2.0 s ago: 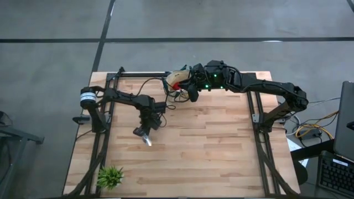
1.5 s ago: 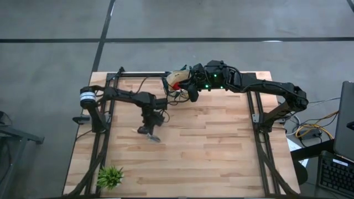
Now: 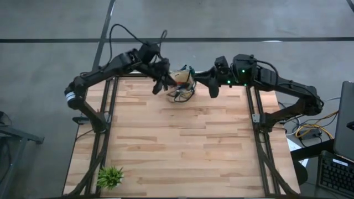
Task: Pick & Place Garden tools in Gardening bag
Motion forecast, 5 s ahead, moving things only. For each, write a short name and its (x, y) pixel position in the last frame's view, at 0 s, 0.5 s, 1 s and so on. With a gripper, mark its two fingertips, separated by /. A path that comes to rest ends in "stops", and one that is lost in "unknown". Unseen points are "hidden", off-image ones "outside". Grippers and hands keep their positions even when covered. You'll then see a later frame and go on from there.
small garden trowel with wooden handle: (178, 88) (179, 81) (179, 82) (180, 84) (182, 86) (187, 88) (191, 91) (189, 93) (184, 94) (181, 95) (181, 95)
robot's left gripper: (176, 84)/(176, 84) (179, 76)/(179, 76) (180, 78)/(180, 78) (180, 78)/(180, 78) (179, 77)/(179, 77) (178, 72)/(178, 76) (178, 72)/(178, 76) (177, 74)/(177, 77) (177, 74)/(177, 78) stops
robot's right gripper: (195, 79)/(196, 76) (193, 80)/(195, 75) (188, 79)/(191, 74) (188, 78)/(189, 76) (190, 79)/(190, 79) (196, 85)/(196, 85) (201, 87)/(201, 87) (196, 85)/(196, 85) (192, 89)/(192, 89) (188, 91)/(188, 91) (187, 90)/(189, 86)

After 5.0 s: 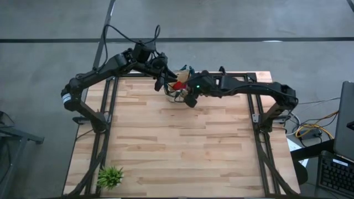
robot's left gripper: (176, 77)/(176, 80) (179, 81)/(179, 81) (167, 83)/(167, 83) (149, 93)/(149, 93) (145, 102)/(145, 102) (141, 105)/(141, 105) (134, 101)/(134, 101) (133, 101)/(133, 101) (135, 103)/(135, 103) (137, 105)/(137, 105) (137, 105)/(137, 105)
robot's right gripper: (187, 90)/(189, 86) (185, 87)/(185, 87) (188, 90)/(188, 90) (199, 86)/(199, 86) (208, 101)/(208, 101) (218, 103)/(218, 103) (225, 106)/(225, 106) (229, 107)/(229, 107) (224, 110)/(224, 110) stops

